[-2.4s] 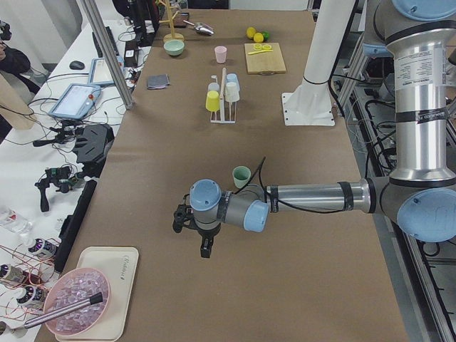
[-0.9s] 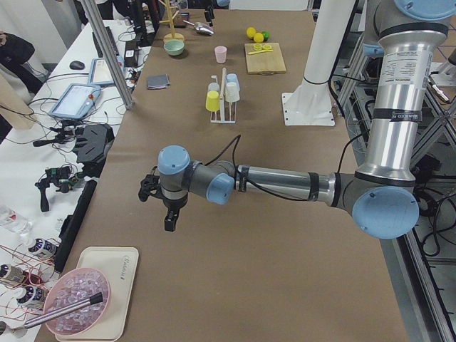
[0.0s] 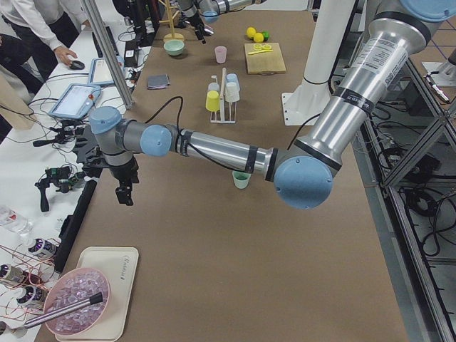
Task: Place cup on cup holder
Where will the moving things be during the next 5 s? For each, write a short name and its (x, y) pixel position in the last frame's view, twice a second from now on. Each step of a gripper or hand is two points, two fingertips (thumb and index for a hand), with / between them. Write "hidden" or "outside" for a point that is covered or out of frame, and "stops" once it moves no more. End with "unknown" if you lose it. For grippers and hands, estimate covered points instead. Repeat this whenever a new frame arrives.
hand on the left: (76, 56)/(72, 64) (78, 58)/(77, 65) (80, 60)/(82, 65) stops
hand on the right: (88, 26)/(93, 24) (89, 28)/(94, 27) (90, 31)/(95, 30) (90, 32)/(95, 31) (90, 32)/(95, 31) (90, 31)/(95, 29) (90, 30)/(95, 28) (101, 31)/(106, 30) (107, 32)/(111, 32) stops
robot's left gripper: (131, 205)/(137, 184) (133, 205)/(136, 186) (157, 200)/(158, 183) (172, 180)/(170, 162) (187, 171)/(186, 155) (205, 172)/(204, 157) (215, 178)/(214, 163) (222, 181)/(220, 166) (228, 183)/(226, 167) (233, 183)/(231, 167) (238, 184)/(236, 169)
robot's right gripper: (205, 42)/(206, 34) (207, 48)/(207, 40) (211, 52)/(212, 44) (212, 53)/(213, 46) (213, 54)/(214, 47) (213, 56)/(214, 48) (214, 58)/(215, 51) (214, 60)/(215, 52) stops

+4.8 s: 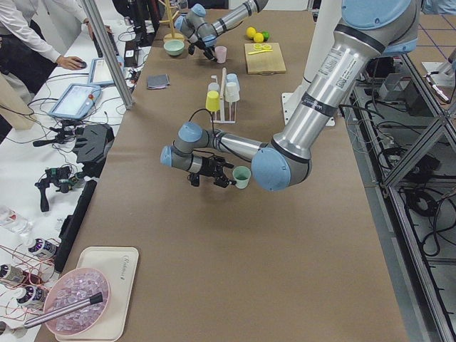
green cup: (242, 177) (242, 177) (242, 176) (243, 176) (241, 175) (232, 173) (212, 166) (197, 160) hidden hidden hidden
pink cup: (221, 54) (221, 54) (221, 54) (221, 54) (220, 53) (216, 50) (209, 48) (203, 45) (200, 39) (198, 33) hidden
hand on the right: (107, 33)/(112, 32) (109, 32)/(114, 30) (103, 32)/(108, 30) (97, 33)/(102, 32) (92, 34)/(97, 33) stops
robot's left gripper: (236, 183)/(234, 168) (242, 187)/(240, 171) (246, 187)/(243, 172) (248, 185)/(246, 173) (248, 184)/(246, 172) (234, 182)/(231, 170) (210, 175)/(206, 162) (176, 162)/(173, 147) (155, 148)/(156, 132) (140, 130)/(146, 115) (153, 91)/(160, 77)
robot's right gripper: (217, 60)/(218, 52) (218, 60)/(219, 53) (220, 60)/(221, 53) (221, 60)/(222, 54) (221, 59)/(221, 54) (215, 55)/(215, 51) (206, 52)/(204, 50) (200, 51)/(198, 52) (200, 42)/(196, 48) (200, 31)/(192, 38) (197, 27)/(187, 33)

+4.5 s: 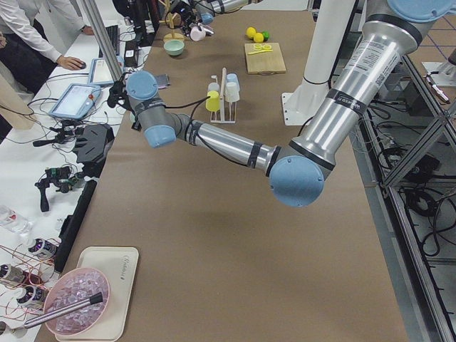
green cup: hidden hidden hidden (199, 53) (209, 66) (220, 81) (223, 82) (226, 83) (228, 91) (230, 99) (233, 102)
pink cup: (197, 33) hidden hidden hidden hidden (209, 65) (211, 68) (214, 71) (213, 76) (213, 80) (213, 82)
robot's left gripper: (140, 127)/(146, 112) (154, 87)/(162, 73) (166, 52)/(176, 39) (190, 57)/(201, 47) (203, 71)/(212, 61) (213, 88)/(221, 78) (218, 83)/(225, 74) (219, 86)/(227, 77) (219, 88)/(227, 78) (219, 87)/(227, 78) (218, 87)/(229, 75)
robot's right gripper: (200, 30)/(192, 38) (197, 27)/(187, 32) (200, 37)/(189, 39) (207, 50)/(195, 50) (208, 52)/(196, 52) (214, 59)/(203, 59) (219, 64)/(207, 64) (221, 66)/(209, 67) (222, 66)/(208, 67) (217, 59)/(201, 60) (206, 49)/(189, 53)

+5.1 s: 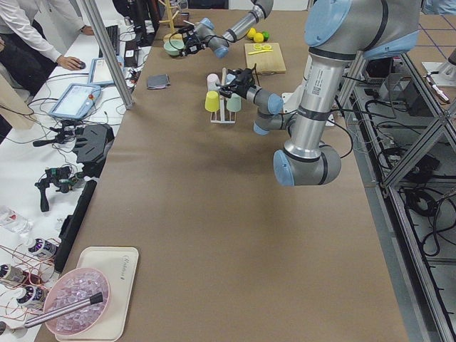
robot's left gripper: (216, 84)/(227, 72) (185, 75)/(196, 63) (143, 101)/(151, 89) (133, 148)/(140, 135) (152, 197)/(158, 181) (182, 236)/(189, 217) (207, 266)/(212, 243) (214, 258)/(217, 234) (212, 254)/(216, 230) stops
robot's right gripper: (203, 47)/(187, 53) (188, 45)/(179, 59) (179, 52)/(184, 65) (189, 59)/(200, 64) (205, 59)/(214, 58) (217, 51)/(220, 45) (215, 45)/(214, 38) (218, 40)/(217, 34) (225, 33)/(224, 27) (225, 22)/(225, 17) (223, 16)/(223, 10)

